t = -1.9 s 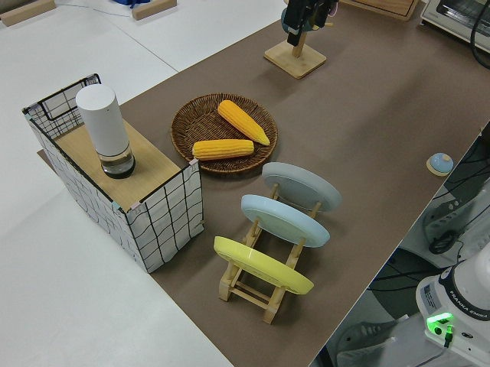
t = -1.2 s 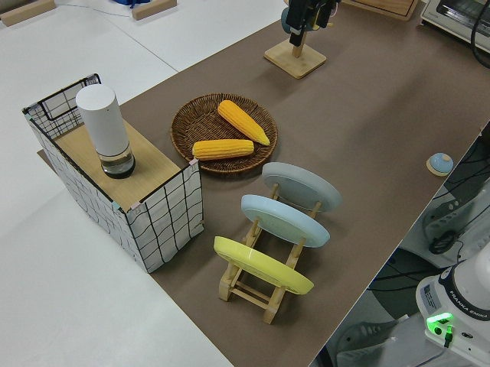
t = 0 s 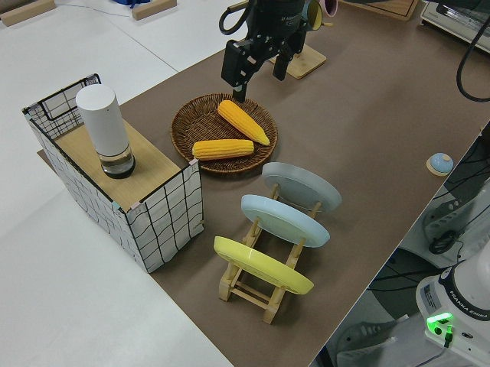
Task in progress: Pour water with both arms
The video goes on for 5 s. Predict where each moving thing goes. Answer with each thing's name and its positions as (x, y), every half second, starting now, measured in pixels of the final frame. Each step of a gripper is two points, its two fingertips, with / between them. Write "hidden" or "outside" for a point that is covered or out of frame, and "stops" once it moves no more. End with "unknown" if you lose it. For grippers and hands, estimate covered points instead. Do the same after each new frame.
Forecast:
left gripper: (239, 100)/(279, 78) (191, 112)/(230, 88) (142, 125)/(181, 99) (96, 137)/(135, 109) (79, 145)/(120, 117) (76, 146)/(118, 117) (78, 145)/(120, 117) (80, 152)/(121, 123) (80, 152)/(121, 124) (82, 152)/(119, 125) (85, 151)/(117, 126)

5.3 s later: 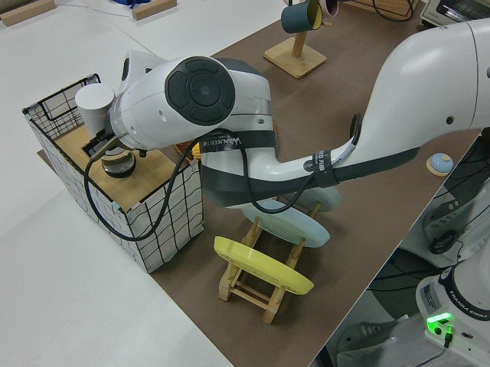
clear bottle with white sleeve: (106, 131) (105, 130) (104, 130) (103, 129) (101, 127) (100, 125) (99, 121) (100, 112) (101, 107) (102, 103) (113, 88)
left gripper: (86, 151)/(116, 126) (85, 151)/(115, 126) (83, 151)/(114, 126) (82, 150)/(112, 126) (80, 148)/(110, 124) (78, 146)/(109, 122) (77, 140)/(108, 117) (76, 129)/(108, 107) (76, 121)/(109, 100) (76, 116)/(110, 95) (90, 102)/(122, 81)

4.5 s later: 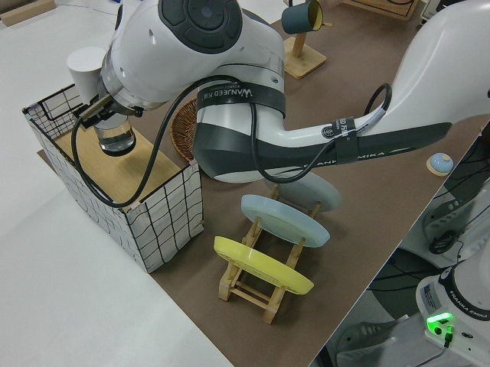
clear bottle with white sleeve: (102, 102) (114, 87) (127, 71) (149, 52) (193, 34) (237, 40) (272, 51) (294, 71) (309, 87) (311, 94) (313, 96)
pink mug: hidden hidden hidden hidden hidden hidden hidden hidden (367, 73) (352, 105) (341, 125)
left gripper: (77, 115)/(110, 95) (91, 101)/(123, 80) (105, 86)/(135, 65) (131, 69)/(158, 48) (179, 53)/(203, 34) (225, 59)/(248, 40) (261, 69)/(283, 51) (283, 87)/(304, 69) (298, 102)/(317, 84) (301, 109)/(320, 92) (302, 112)/(321, 94)
right gripper: outside outside outside outside outside outside outside outside (380, 64)/(385, 66) (365, 96)/(369, 98) (354, 116)/(358, 118)

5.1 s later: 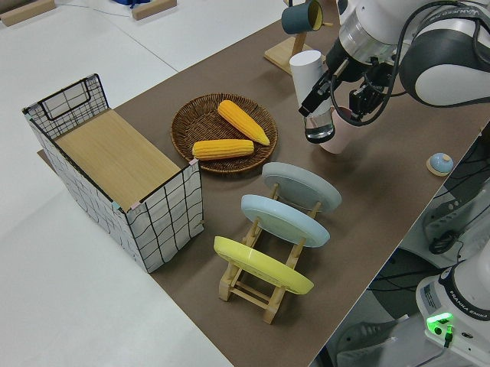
clear bottle with white sleeve: (313, 97) (313, 97) (313, 98) (316, 100) (331, 110) (346, 120) (359, 128) (366, 134) (365, 140) stops
pink mug: (338, 131) (334, 134) (329, 138) (326, 141) stops
left gripper: (302, 112)/(322, 95) (302, 113)/(322, 95) (302, 113)/(322, 95) (305, 115)/(324, 97) (321, 124)/(339, 106) (336, 132)/(354, 115) (350, 140)/(367, 122) (357, 146)/(373, 129) (356, 152)/(373, 134) stops
right gripper: (351, 121)/(355, 123) (345, 124)/(350, 126) (340, 127)/(345, 130) (336, 130)/(341, 132) outside outside outside outside outside outside outside

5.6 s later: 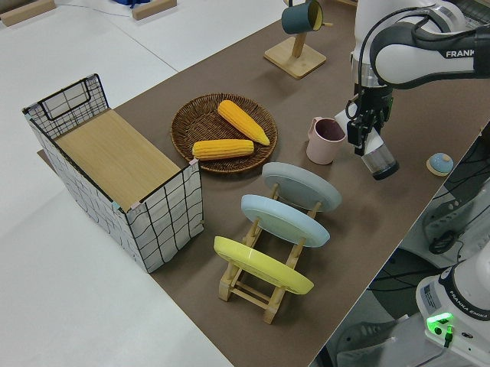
clear bottle with white sleeve: (367, 141) (366, 141) (364, 140) (364, 140) (364, 140) (364, 141) (366, 141) (367, 142) (369, 138) (370, 133) (362, 127)
left gripper: (358, 154)/(376, 135) (357, 152)/(375, 134) (356, 151)/(374, 133) (355, 151)/(373, 133) (356, 152)/(373, 133) (357, 153)/(374, 134) (358, 154)/(375, 134) (360, 154)/(376, 135) (361, 151)/(379, 132) (361, 146)/(379, 127) (353, 141)/(371, 122)

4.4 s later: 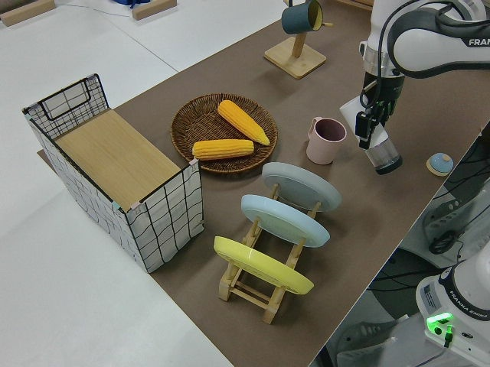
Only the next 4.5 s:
clear bottle with white sleeve: (371, 135) (364, 128) (356, 122) (326, 95) (292, 64) (241, 45) (185, 54) (152, 83) (126, 108) (123, 122)
left gripper: (363, 147)/(381, 128) (355, 142)/(373, 123) (347, 137)/(365, 118) (315, 111)/(335, 92) (279, 82)/(301, 63) (227, 64)/(251, 45) (170, 73)/(196, 53) (134, 103)/(162, 81) (107, 129)/(135, 106) (102, 144)/(131, 120)

